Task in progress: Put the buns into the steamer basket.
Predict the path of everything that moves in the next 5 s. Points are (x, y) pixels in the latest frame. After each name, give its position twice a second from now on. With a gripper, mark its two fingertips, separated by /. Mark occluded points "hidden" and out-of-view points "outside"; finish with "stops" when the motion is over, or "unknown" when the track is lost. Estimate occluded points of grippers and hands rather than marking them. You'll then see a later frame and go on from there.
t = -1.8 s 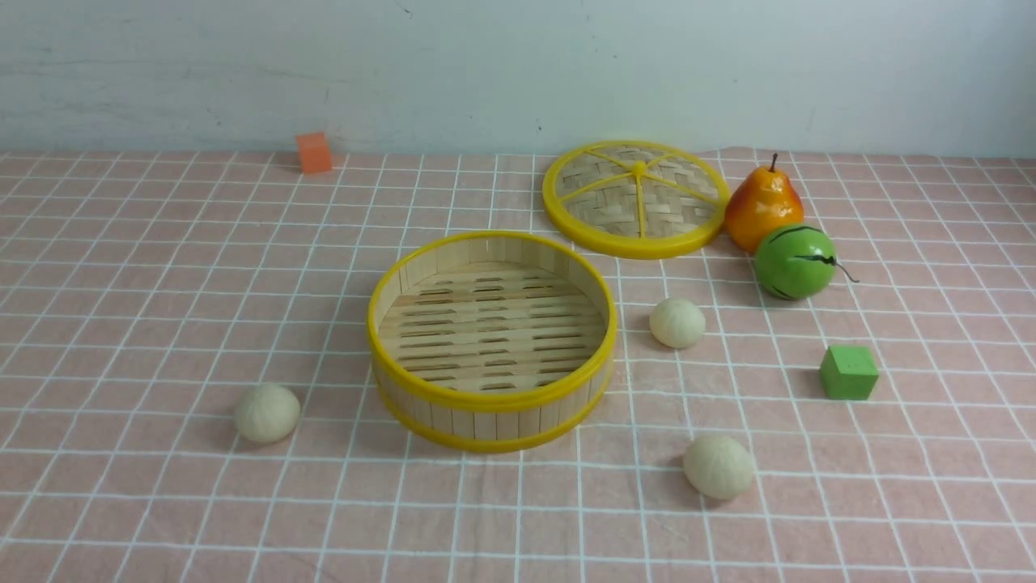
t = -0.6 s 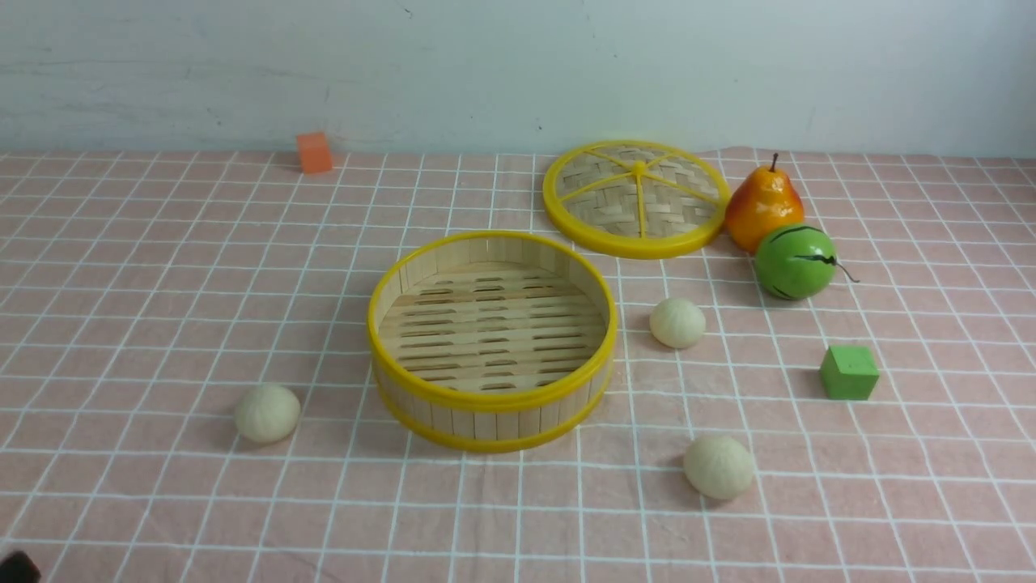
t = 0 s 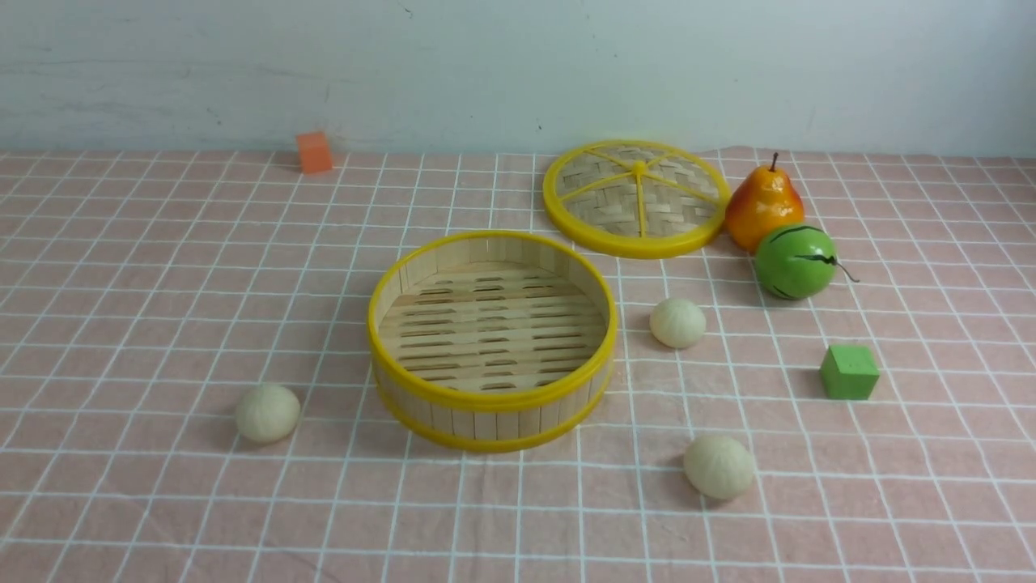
white bun: (267, 413) (267, 413) (267, 413) (267, 413) (316, 383) (398, 334) (431, 314) stops
white bun: (719, 466) (719, 466) (719, 466) (719, 466) (719, 466) (719, 466) (719, 466) (694, 390) (609, 350) (516, 364) (516, 356)
robot's left gripper: outside (62, 301)/(62, 301) (196, 359)/(219, 354) (252, 397)/(277, 397) (346, 234)/(346, 234) (429, 305)/(453, 308) (286, 113)/(308, 113) outside outside outside outside
robot's right gripper: outside outside (934, 532)/(936, 532) (930, 508)/(934, 507) (923, 499)/(928, 498) (898, 535)/(905, 533) (700, 430)/(732, 415) (727, 428)/(729, 427) (520, 296)/(522, 295) (491, 350)/(526, 327) (669, 285)/(705, 273)

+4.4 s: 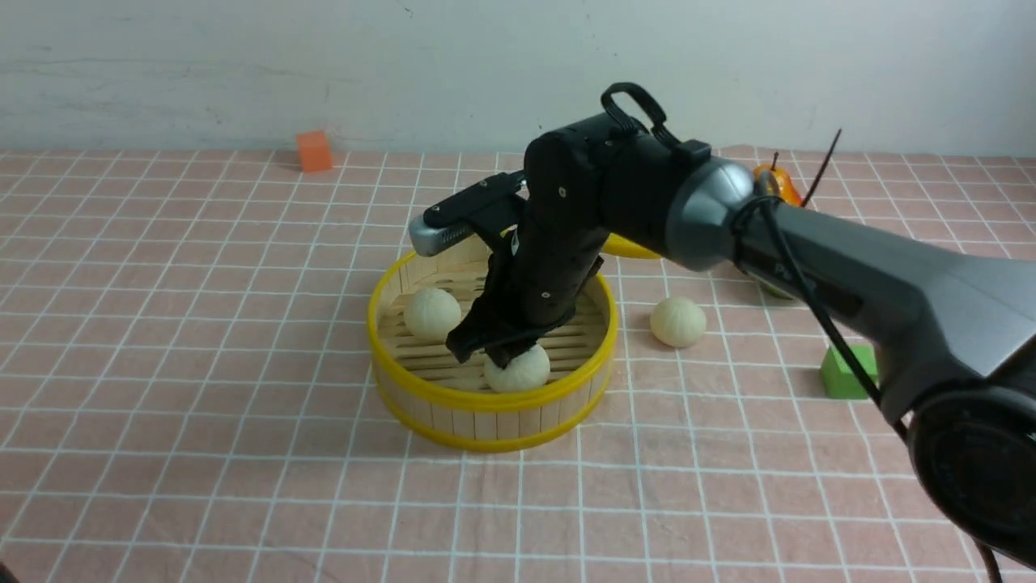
white bun: (677, 322) (677, 322) (625, 316) (561, 308) (522, 301) stops
robot's right gripper: (494, 357)/(516, 342) (636, 258)/(678, 241) (676, 316)/(684, 313) (536, 236)/(538, 234) (525, 244)/(569, 217) outside (980, 433)/(980, 433) outside outside outside outside

